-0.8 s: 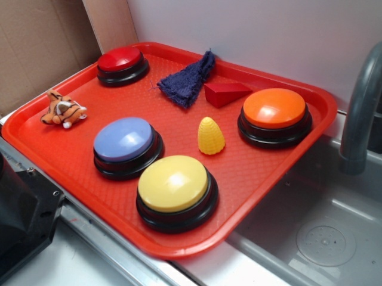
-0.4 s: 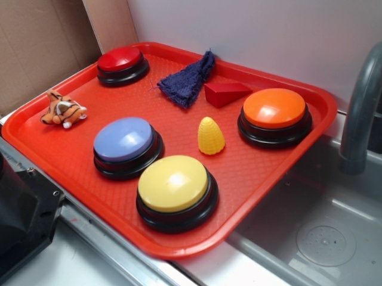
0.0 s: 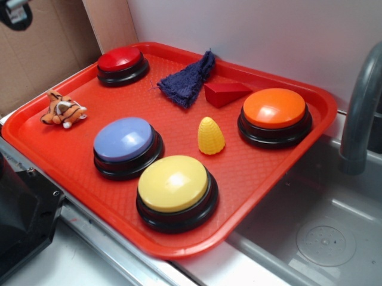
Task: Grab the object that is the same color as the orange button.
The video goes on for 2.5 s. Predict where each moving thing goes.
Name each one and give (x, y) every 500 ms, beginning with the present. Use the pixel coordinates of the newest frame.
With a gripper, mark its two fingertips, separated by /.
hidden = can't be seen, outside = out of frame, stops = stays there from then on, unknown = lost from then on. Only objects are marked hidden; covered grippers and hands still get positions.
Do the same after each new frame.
orange plush tiger toy: (63, 111) (63, 111) (63, 111) (59, 108) (45, 107) (51, 96)
robot's right gripper: (11, 10)/(30, 26) (39, 42)/(36, 70) (74, 84)/(63, 115) (82, 98)/(71, 125) (62, 106)/(55, 121) (66, 86)/(74, 101)

